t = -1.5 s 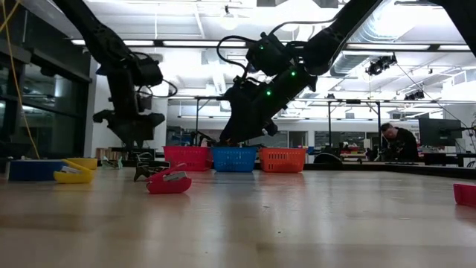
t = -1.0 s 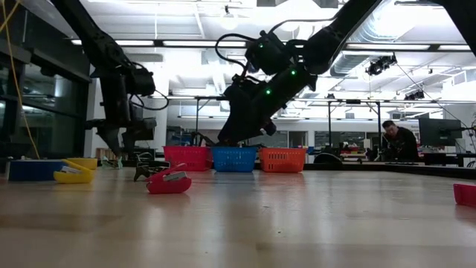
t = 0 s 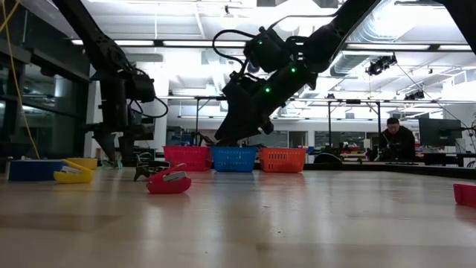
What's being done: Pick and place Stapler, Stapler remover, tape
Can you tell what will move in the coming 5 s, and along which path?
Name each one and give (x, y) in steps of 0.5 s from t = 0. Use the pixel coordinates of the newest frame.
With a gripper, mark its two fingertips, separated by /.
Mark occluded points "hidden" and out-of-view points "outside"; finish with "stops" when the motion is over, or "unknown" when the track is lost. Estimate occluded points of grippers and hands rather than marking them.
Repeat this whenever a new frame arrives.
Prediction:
green binder clip: (112, 163) (113, 163) (113, 164) (131, 154) (160, 137) (190, 122) (222, 127) (237, 141) hidden hidden hidden
robot's left gripper: (114, 161)/(125, 162) (108, 168)/(119, 170) (112, 169)/(120, 171) (117, 168)/(122, 168) (149, 139)/(153, 139) (196, 119)/(199, 118) (225, 129)/(228, 127) (230, 144)/(236, 141) (220, 135)/(227, 134) (159, 121)/(165, 121) (117, 138)/(127, 141)
robot's right gripper: (216, 137)/(223, 141) (214, 137)/(221, 140) (214, 137)/(221, 140) (217, 141)/(224, 144) (229, 152)/(236, 154) (246, 136)/(253, 136) (260, 142)/(267, 139) (261, 142)/(268, 139) (261, 143)/(269, 140) (260, 142)/(267, 139) (257, 141)/(264, 138)

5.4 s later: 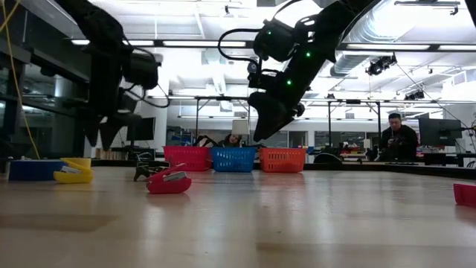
yellow tape roll: (76, 164) (76, 164) (76, 164) (76, 164) (76, 163) (75, 163) (75, 162) (80, 163) (97, 154) (151, 112) (161, 75)
robot's left gripper: (94, 146)/(105, 150) (87, 150)/(99, 153) (86, 154)/(99, 157) (91, 155)/(100, 157) (89, 148)/(100, 151) (82, 150)/(102, 156) (75, 165)/(95, 172) (85, 172)/(92, 174) (112, 160)/(115, 160) (171, 104)/(172, 102) (180, 24)/(178, 21)
robot's right gripper: (255, 141)/(263, 139) (254, 140)/(261, 138) (252, 138)/(259, 137) (249, 138)/(255, 136) (248, 138)/(254, 137) (249, 145)/(254, 144) (253, 149)/(256, 149) (255, 150)/(257, 150) (249, 146)/(251, 145) (228, 125)/(229, 125) (199, 76)/(200, 77)

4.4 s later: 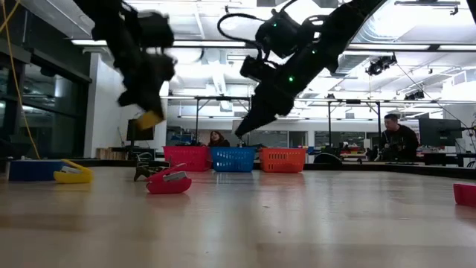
yellow tape roll: (150, 119) (159, 82) (169, 45) (177, 15) (179, 12) (182, 11) (183, 12) (188, 35) (214, 89) (258, 131) (280, 136)
robot's left gripper: (162, 119)/(164, 117) (179, 37)/(178, 34) (178, 15)/(176, 12) (181, 6)/(180, 3) (185, 0)/outside (186, 0)/outside outside (191, 24)/(185, 9) (177, 63)/(179, 59) (158, 77)/(161, 78) (150, 82)/(155, 82)
robot's right gripper: (236, 134)/(237, 132) (205, 89)/(206, 91) (193, 33)/(197, 36) (192, 13)/(197, 17) (191, 5)/(196, 9) (190, 1)/(196, 5) (192, 6)/(193, 7) (194, 26)/(195, 26) (218, 87)/(220, 86) (263, 131)/(264, 130) (285, 133)/(286, 133)

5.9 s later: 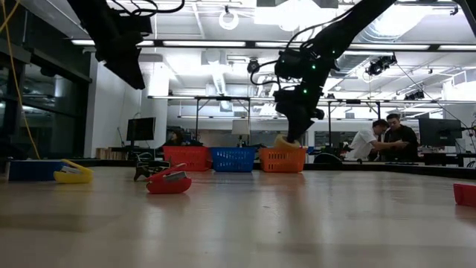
blue tape roll: (38, 170) (38, 170) (38, 170) (38, 170) (38, 170) (38, 170) (38, 170) (38, 170) (38, 170) (41, 169) (90, 153)
robot's left gripper: (139, 88)/(144, 89) (137, 90)/(141, 90) (137, 90)/(141, 90) (137, 90)/(141, 90) (114, 105)/(118, 104) (56, 143)/(62, 140) (50, 146)/(57, 141) (33, 161)/(37, 160) (38, 170)/(41, 171) (44, 170)/(45, 171) (96, 151)/(97, 151)
robot's right gripper: (290, 143)/(291, 143) (290, 144)/(291, 144) (290, 153)/(292, 153) (287, 152)/(291, 152) (283, 126)/(289, 126) (285, 125)/(290, 125) (286, 125)/(291, 125) (287, 126)/(292, 126) (287, 126)/(292, 126) (288, 127)/(293, 127) (274, 124)/(277, 125)

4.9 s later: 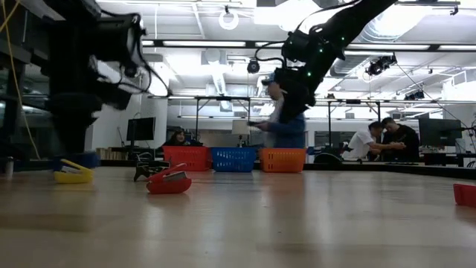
blue tape roll: (75, 162) (149, 121) (196, 93) (205, 88) (207, 94) (211, 97) (213, 93) (216, 89) (217, 88) (218, 92) (218, 95)
robot's left gripper: (78, 160)/(79, 160) (157, 112)/(157, 112) (200, 95)/(201, 94) (205, 92)/(206, 91) (201, 96)/(201, 97) (209, 87)/(210, 89) (213, 80)/(214, 82) (214, 79)/(216, 81) (213, 81)/(214, 83) (214, 81)/(215, 83) (216, 81)/(219, 87)
robot's right gripper: (279, 124)/(283, 125) (261, 127)/(262, 126) (247, 119)/(244, 114) (234, 103)/(232, 93) (232, 96)/(234, 90) (225, 72)/(230, 76) (228, 74)/(234, 79) (224, 73)/(230, 79) (217, 76)/(223, 82) (219, 80)/(222, 83) (219, 83)/(222, 86)

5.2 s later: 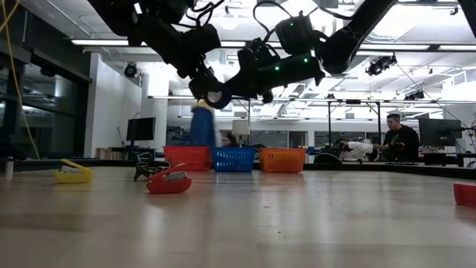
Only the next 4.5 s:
blue tape roll: (218, 96) (249, 116) (268, 133) (272, 139) (277, 145) (283, 150) hidden hidden hidden hidden
robot's left gripper: (213, 81)/(218, 89) (202, 78)/(208, 88) (189, 82)/(196, 93) (183, 88)/(190, 99) (182, 90)/(189, 100) (181, 90)/(188, 101) (172, 97)/(178, 108) (150, 106)/(156, 114) (141, 122)/(143, 127) (148, 133)/(136, 136)
robot's right gripper: (220, 88)/(224, 91) (246, 109)/(250, 109) (266, 131)/(271, 131) (267, 134)/(273, 135) (273, 140)/(280, 141) (272, 140)/(283, 141) (271, 117)/(285, 117) (309, 103)/(322, 99) (314, 102)/(326, 108) (319, 88)/(323, 99)

